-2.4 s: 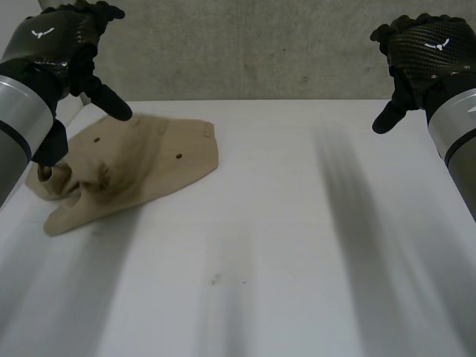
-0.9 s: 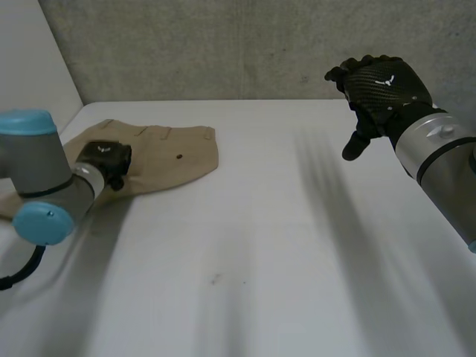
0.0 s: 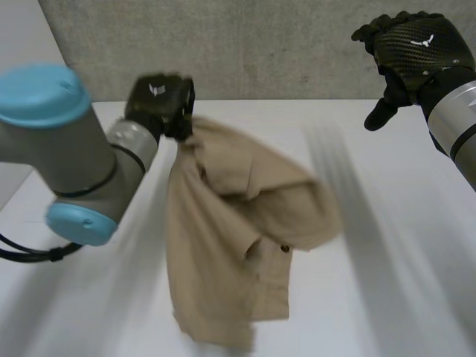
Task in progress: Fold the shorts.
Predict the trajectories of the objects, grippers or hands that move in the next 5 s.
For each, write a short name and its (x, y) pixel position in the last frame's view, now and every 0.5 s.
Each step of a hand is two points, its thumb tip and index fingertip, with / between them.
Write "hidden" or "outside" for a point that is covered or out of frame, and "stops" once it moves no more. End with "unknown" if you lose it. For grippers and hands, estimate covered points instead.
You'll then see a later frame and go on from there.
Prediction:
tan shorts: (238, 228) (227, 231) (218, 234) (217, 233) (217, 226) (224, 226) (225, 223) (210, 230) (201, 234) (204, 230) (205, 226)
left robot hand: (186, 136)/(189, 124) (174, 210)/(188, 161) (166, 277)/(188, 200) (166, 301)/(184, 228) (138, 266)/(143, 195) (101, 236)/(112, 164) (135, 253)/(142, 196) (114, 256)/(115, 189) (100, 291)/(107, 225) (114, 326)/(129, 272) (118, 319)/(133, 273)
right robot hand: (370, 126)/(354, 36) (337, 210)/(317, 138) (303, 285)/(281, 229) (279, 309)/(259, 265) (296, 283)/(279, 248) (323, 245)/(307, 213) (320, 249)/(302, 218) (316, 249)/(297, 217) (314, 238)/(300, 214) (313, 224)/(306, 209) (312, 218)/(306, 202)

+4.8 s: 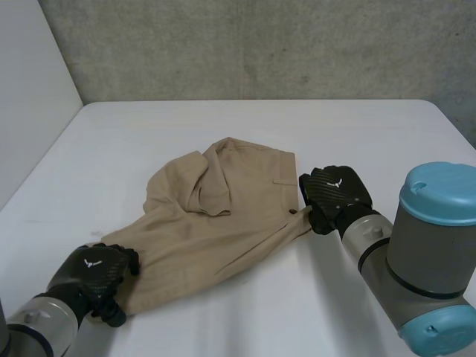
tan shorts: (205, 227) (206, 222) (212, 210) (210, 220) (198, 201) (226, 176) (239, 113) (233, 135) (236, 204) (245, 229) (253, 235)
left robot hand: (120, 321)/(135, 271) (113, 293)/(125, 254) (104, 199)/(110, 179) (120, 219)/(126, 200) (114, 185)/(118, 168) (82, 93)/(84, 72) outside outside (148, 275)/(156, 254) (143, 268)/(152, 248) (164, 217)/(176, 187)
right robot hand: (312, 219)/(306, 203) (316, 214)/(309, 195) (325, 222)/(308, 184) (298, 295)/(284, 245) (310, 226)/(299, 198) (364, 101)/(353, 78) outside outside (344, 233)/(328, 212) (374, 249)/(352, 226) (376, 229)/(355, 200)

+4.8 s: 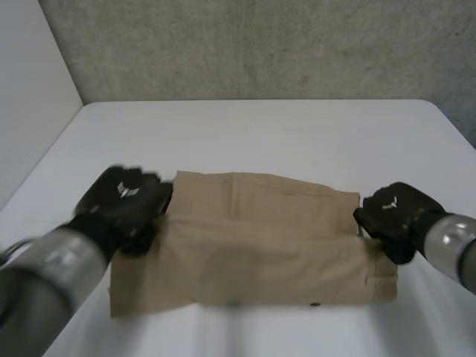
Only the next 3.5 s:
tan shorts: (251, 244) (256, 223) (259, 210) (259, 210) (286, 213) (309, 223) (281, 231) (281, 234)
left robot hand: (152, 235)/(164, 213) (182, 189)/(195, 148) (193, 177)/(206, 119) (176, 214)/(186, 142) (167, 230)/(176, 153) (168, 229)/(177, 152) (191, 237)/(198, 164) (246, 260)/(247, 197)
right robot hand: (383, 245)/(359, 222) (364, 204)/(348, 165) (354, 196)/(342, 151) (355, 239)/(344, 200) (391, 235)/(380, 204) (372, 231)/(343, 194) (274, 265)/(231, 214) (309, 241)/(292, 189)

